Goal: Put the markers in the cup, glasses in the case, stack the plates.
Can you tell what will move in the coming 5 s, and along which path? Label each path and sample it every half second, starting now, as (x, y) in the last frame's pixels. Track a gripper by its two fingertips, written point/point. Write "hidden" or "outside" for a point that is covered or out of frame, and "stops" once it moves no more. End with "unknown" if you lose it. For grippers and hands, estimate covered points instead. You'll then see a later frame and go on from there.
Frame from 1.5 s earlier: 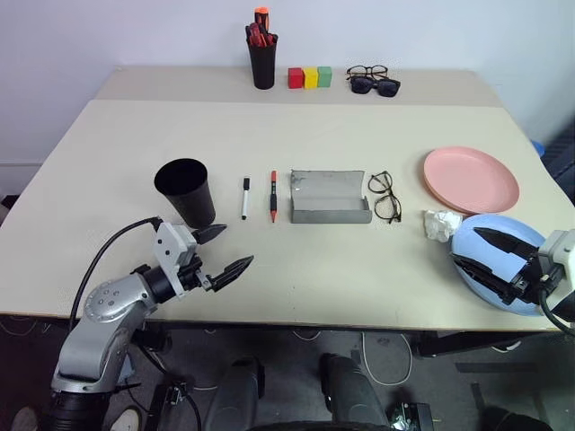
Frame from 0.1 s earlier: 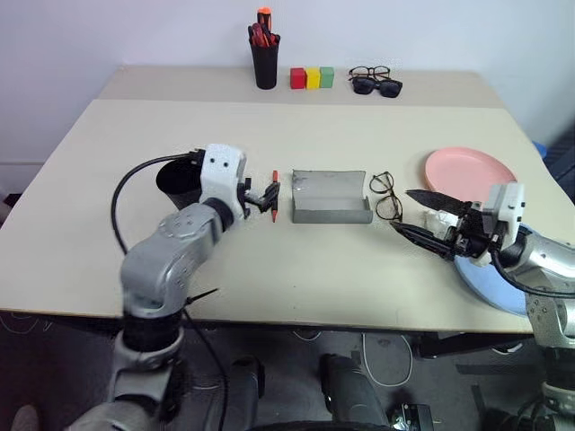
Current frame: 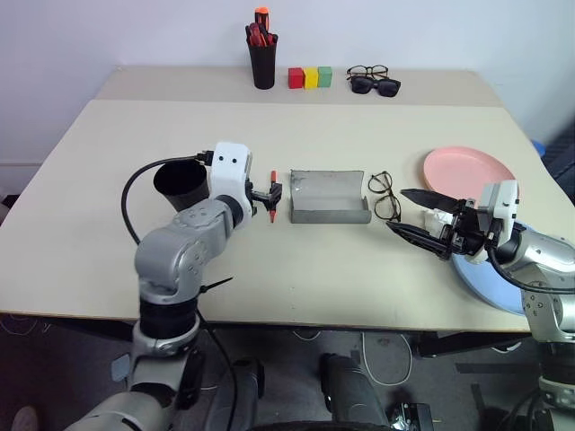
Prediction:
white marker with black cap: (245, 198) hidden hidden hidden hidden (280, 149) (192, 105) (159, 134) (166, 140) (163, 151) hidden
left gripper: (244, 183)/(280, 185) (238, 191)/(273, 192) (232, 198)/(265, 198) (234, 202)/(259, 202) (241, 203)/(251, 203) (268, 167)/(276, 169) (189, 117)/(198, 117) (159, 145)/(168, 145) (165, 152)/(174, 150) (163, 161)/(172, 159) (146, 162)/(190, 161)
right gripper: (385, 223)/(400, 191) (388, 223)/(402, 192) (390, 223)/(404, 193) (392, 222)/(408, 193) (396, 222)/(413, 191) (396, 217)/(415, 186) (391, 207)/(409, 177) (379, 206)/(395, 176) (371, 206)/(385, 174) (369, 212)/(382, 178) (370, 215)/(381, 181)

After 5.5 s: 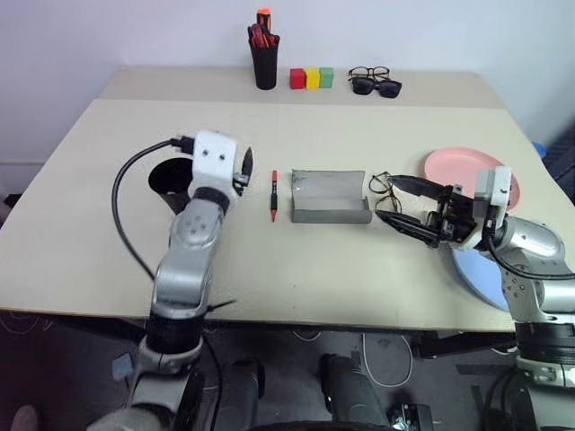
red and black marker: (273, 197) (273, 197) hidden hidden (228, 72) (165, 103) (169, 129) (180, 160) (193, 190) stops
left gripper: (205, 144)/(250, 146) (244, 181)/(278, 181) (259, 194)/(285, 195) (257, 164)/(265, 165) (223, 82)/(233, 83) (161, 109)/(172, 109) (164, 132)/(175, 132) (231, 164)/(242, 175) (314, 196)/(325, 222) (316, 201)/(318, 224) (319, 216)/(321, 224)
right gripper: (375, 211)/(387, 178) (382, 209)/(397, 177) (385, 211)/(401, 180) (387, 208)/(404, 177) (382, 201)/(399, 170) (374, 199)/(389, 170) (376, 199)/(391, 169) (391, 221)/(408, 193) (411, 248)/(429, 223) (422, 253)/(447, 230) (428, 252)/(456, 231)

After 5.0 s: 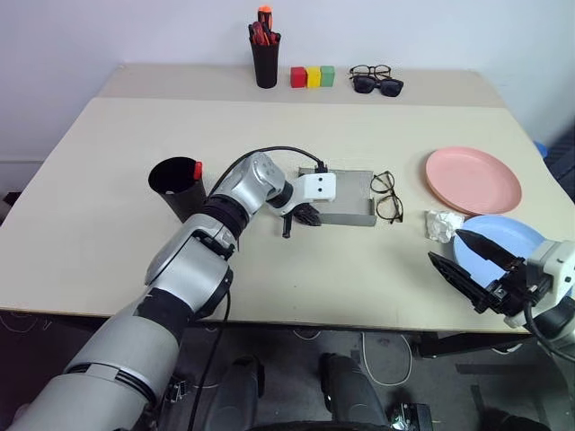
black plastic cup: (179, 191) (179, 191) (179, 191) (178, 191) (174, 192) (174, 192) (164, 196) stops
red and black marker: (193, 190) (193, 190) (193, 190) (192, 191) (189, 191) (189, 191) (180, 195) stops
gray glasses case: (336, 198) (332, 224) (321, 241) (316, 240) (313, 240) (313, 240) (305, 239) stops
round thin-framed glasses: (385, 197) (385, 197) (385, 197) (384, 196) (379, 195) (379, 195) (371, 192) stops
blue plate: (509, 264) (509, 264) (509, 264) (508, 263) (503, 260) (503, 260) (494, 253) stops
pink plate: (471, 181) (471, 181) (471, 181) (470, 180) (464, 177) (464, 177) (454, 171) stops
crumpled white tissue: (441, 225) (441, 225) (441, 225) (440, 225) (435, 223) (435, 223) (427, 219) stops
left gripper: (319, 216)/(321, 224) (315, 245)/(317, 251) (306, 265)/(309, 275) (300, 251)/(303, 276) (296, 222)/(302, 253) (261, 237)/(258, 275) (261, 245)/(260, 284) (257, 250)/(259, 288) (256, 250)/(260, 289) (257, 248)/(261, 287) (258, 244)/(262, 284)
right gripper: (428, 252)/(456, 231) (428, 245)/(455, 222) (422, 244)/(447, 221) (416, 241)/(439, 219) (403, 215)/(420, 198) (382, 207)/(394, 192) (369, 201)/(382, 188) (362, 195)/(377, 183) (362, 193)/(376, 180) (365, 192)/(380, 180) (367, 194)/(382, 181)

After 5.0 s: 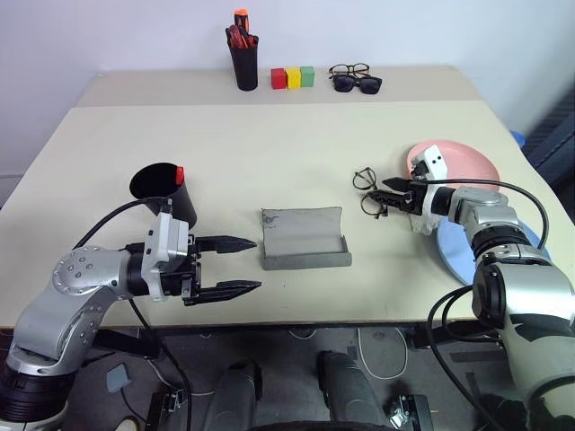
black plastic cup: (164, 196) (164, 196) (164, 196) (164, 196) (164, 196) (164, 196) (164, 196) (164, 196) (167, 195) (174, 192) (179, 191)
red and black marker: (180, 195) (180, 195) (180, 195) (180, 195) (180, 195) (180, 195) (180, 195) (180, 195) (182, 194) (189, 191) (193, 190)
gray glasses case: (305, 239) (305, 239) (305, 239) (305, 239) (305, 239) (305, 239) (305, 239) (305, 239) (307, 239) (313, 241) (317, 241)
round thin-framed glasses: (370, 192) (364, 193) (363, 193) (362, 193) (359, 193) (354, 189) (349, 179) (313, 222) (308, 233) (318, 242) (321, 242)
blue plate: (494, 253) (494, 253) (494, 253) (494, 253) (494, 253) (494, 253) (494, 253) (494, 253) (497, 255) (506, 260) (509, 264)
pink plate: (454, 171) (454, 171) (454, 171) (454, 171) (454, 171) (454, 171) (454, 171) (454, 171) (457, 173) (466, 178) (471, 181)
crumpled white tissue: (427, 219) (427, 219) (427, 219) (427, 219) (427, 219) (427, 219) (427, 219) hidden hidden hidden (441, 225)
left gripper: (258, 244)/(262, 284) (260, 239)/(265, 277) (259, 240)/(264, 278) (261, 242)/(267, 281) (259, 243)/(266, 281) (261, 243)/(268, 281) (251, 248)/(257, 286) (222, 254)/(226, 293) (226, 246)/(233, 283) (233, 222)/(243, 255) (279, 181)/(281, 185)
right gripper: (367, 194)/(382, 181) (367, 191)/(373, 187) (365, 195)/(371, 189) (357, 205)/(374, 190) (353, 203)/(365, 192) (355, 192)/(358, 189) (354, 184)/(356, 179) (320, 226)/(322, 221) (320, 240)/(322, 226) (348, 255)/(350, 216) (402, 316)/(415, 274)

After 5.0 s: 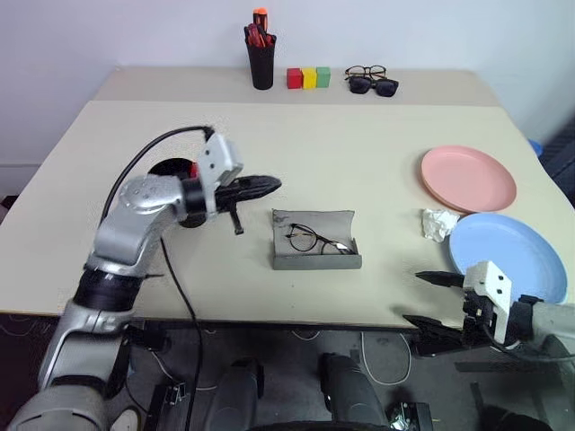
gray glasses case: (317, 241) (317, 241) (317, 241) (317, 241) (317, 245) (317, 258) (316, 265) (316, 265) (316, 265) (315, 265) (311, 264)
blue plate: (509, 264) (509, 264) (509, 264) (509, 264) (509, 264) (509, 264) (509, 264) (509, 263) (511, 243) (512, 174) (484, 131)
pink plate: (471, 181) (471, 181) (471, 181) (471, 181) (471, 181) (471, 181) (471, 181) (470, 180) (467, 175) (460, 168) (457, 166)
left gripper: (279, 181)/(281, 185) (320, 171)/(321, 176) (317, 183)/(318, 188) (314, 192)/(316, 196) (317, 199)/(319, 204) (328, 203)/(329, 208) (347, 205)/(343, 227) (348, 219)/(337, 267) (349, 215)/(339, 265) (348, 209)/(343, 259) (327, 200)/(333, 247)
right gripper: (402, 316)/(415, 274) (441, 307)/(473, 270) (436, 309)/(467, 269) (427, 304)/(455, 261) (425, 300)/(452, 258) (426, 284)/(456, 249) (432, 278)/(465, 252) (440, 285)/(468, 269) (462, 254)/(472, 250) (467, 189)/(479, 185) (439, 153)/(450, 145)

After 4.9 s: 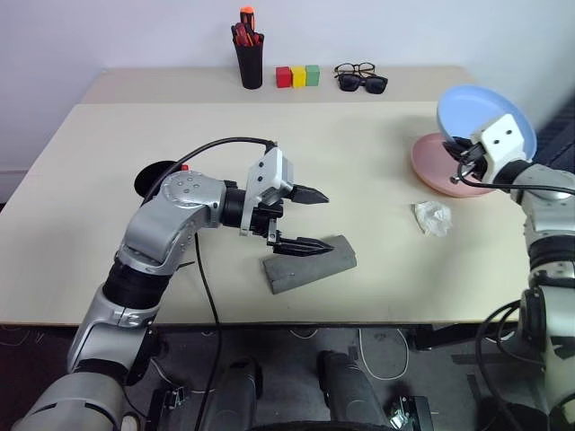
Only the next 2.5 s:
blue plate: (487, 126) (471, 154) (457, 162) (461, 164) (458, 162) (456, 160)
crumpled white tissue: (433, 218) (436, 220) (433, 218) (439, 218) (453, 200) (465, 177)
left gripper: (330, 200)/(335, 248) (317, 200)/(327, 246) (314, 205)/(323, 250) (309, 203)/(318, 248) (305, 201)/(316, 246) (299, 198)/(313, 242)
right gripper: (443, 143)/(452, 137) (423, 192)/(441, 178) (410, 233)/(429, 217) (421, 218)/(434, 210) (438, 193)/(449, 189) (452, 162)/(461, 157)

